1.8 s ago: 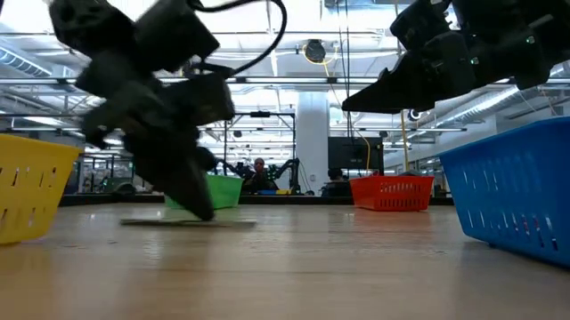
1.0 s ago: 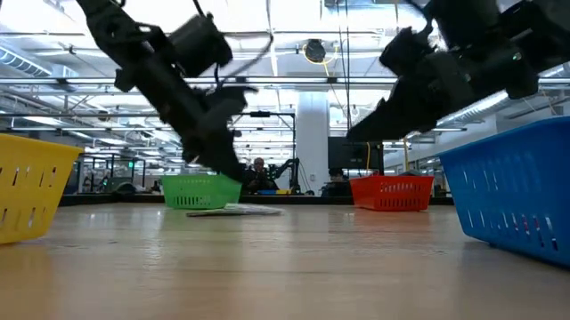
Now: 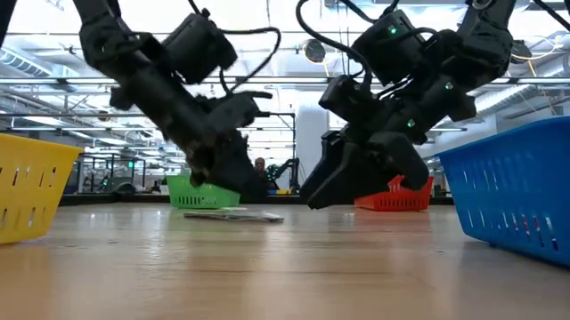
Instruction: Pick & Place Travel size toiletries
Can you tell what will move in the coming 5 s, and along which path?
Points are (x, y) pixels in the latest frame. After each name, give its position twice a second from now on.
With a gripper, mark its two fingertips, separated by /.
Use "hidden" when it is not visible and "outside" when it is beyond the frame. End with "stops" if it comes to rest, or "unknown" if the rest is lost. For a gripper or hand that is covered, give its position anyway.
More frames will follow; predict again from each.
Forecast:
flat clear plastic toiletry packet: (234, 215) (183, 218) (183, 218) (237, 220) (265, 218) (272, 216) (267, 213) (271, 209) (274, 204) (282, 201) (281, 197)
robot's left gripper: (268, 197)/(269, 196) (228, 224)/(228, 224) (212, 177)/(212, 177) (231, 221)/(231, 221) (295, 168)/(295, 168) (253, 223)/(254, 223) (249, 226)/(249, 226) (253, 224)/(253, 224) (258, 187)/(258, 187) (271, 134)/(271, 134) (257, 184)/(261, 181)
robot's right gripper: (317, 201)/(309, 192) (308, 184)/(301, 181) (314, 191)/(306, 187) (318, 196)/(309, 191) (317, 174)/(307, 171) (308, 210)/(301, 201) (310, 222)/(302, 209) (306, 216)/(300, 206) (311, 211)/(311, 211) (312, 179)/(312, 179) (305, 172)/(305, 172)

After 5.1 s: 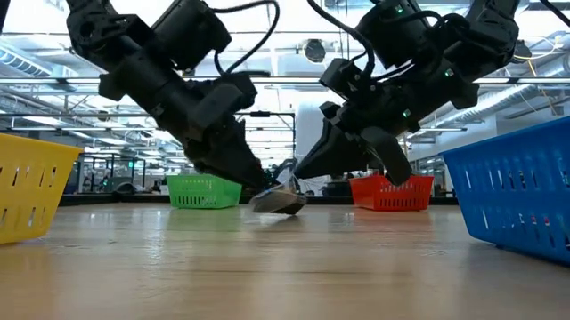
flat clear plastic toiletry packet: (280, 196) (281, 197) (279, 199) (290, 199) (244, 129) hidden (94, 43) (99, 51) (105, 59) hidden hidden
robot's left gripper: (266, 183)/(269, 180) (273, 175)/(281, 157) (271, 207)/(290, 211) (269, 213)/(271, 214) (219, 142)/(219, 141) outside outside outside outside (130, 93)/(89, 76) (76, 124)/(53, 103)
robot's right gripper: (306, 172)/(306, 172) (307, 175)/(307, 175) (306, 174)/(306, 174) (308, 176)/(308, 176) (319, 100)/(317, 97) (343, 72)/(340, 73) (354, 51)/(348, 55) (353, 49)/(347, 53) (353, 49)/(347, 53) (355, 58)/(349, 60) (355, 58)/(349, 60)

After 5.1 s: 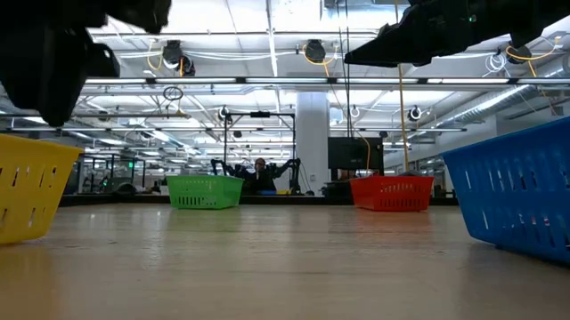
yellow plastic basket: (27, 188) (36, 187) (48, 189) (54, 189) (52, 189) (43, 188) (65, 189) (88, 189) (104, 189) (123, 190) (122, 190)
robot's left gripper: (57, 123)/(31, 105) (72, 172)/(55, 169) (81, 173)/(74, 174) (92, 138)/(88, 138) outside (34, 141)/(29, 141) (103, 180)/(101, 182) (161, 166)/(162, 167) (167, 179)/(168, 177) (175, 183)/(178, 182) (137, 187)/(140, 188)
robot's right gripper: (355, 57)/(349, 60) (355, 57)/(349, 59) (355, 58)/(349, 61) (356, 59)/(349, 61) (356, 59)/(350, 62) (356, 59)/(350, 62) (356, 59)/(350, 62) (358, 63)/(351, 66) (358, 65)/(351, 67) (359, 67)/(352, 70) (360, 70)/(353, 71)

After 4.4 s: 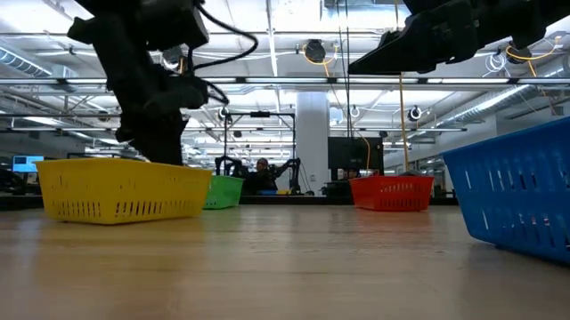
blue plastic basket: (525, 190) (525, 190) (525, 190) (525, 190) (515, 194) (506, 194) (476, 193) (475, 193) (466, 193) stops
robot's left gripper: (182, 179)/(185, 178) (138, 188)/(141, 189) (203, 125)/(206, 124) (266, 68)/(269, 66) (268, 71)/(270, 69) (265, 76)/(268, 75) (264, 79)/(266, 78) (261, 83)/(264, 82) (261, 83)/(264, 82) (260, 86)/(262, 85) (259, 89)/(262, 88)
robot's right gripper: (359, 67)/(352, 69) (360, 69)/(353, 71) (400, 80)/(383, 97) outside (444, 145)/(444, 145) (446, 163)/(446, 163) (397, 165)/(397, 165) (450, 138)/(450, 138) (435, 165)/(435, 165) (436, 116)/(436, 116) (451, 73)/(451, 73)

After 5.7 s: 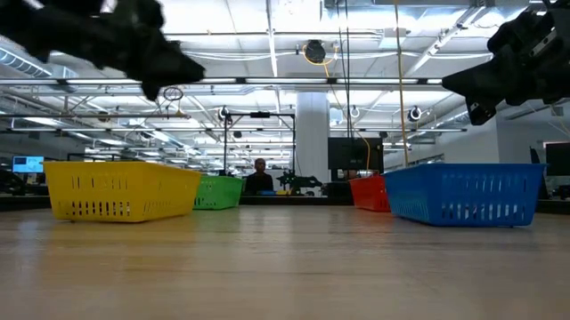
robot's left gripper: (213, 76)/(213, 73) (168, 85)/(167, 82) (159, 60)/(157, 55) (145, 84)/(143, 81) stops
robot's right gripper: (448, 99)/(448, 99) (448, 100)/(448, 100) (448, 99)/(448, 99) (448, 99)/(448, 99) (448, 99)/(448, 99) (448, 99)/(448, 99) (470, 86)/(470, 86) (466, 80)/(466, 80) stops

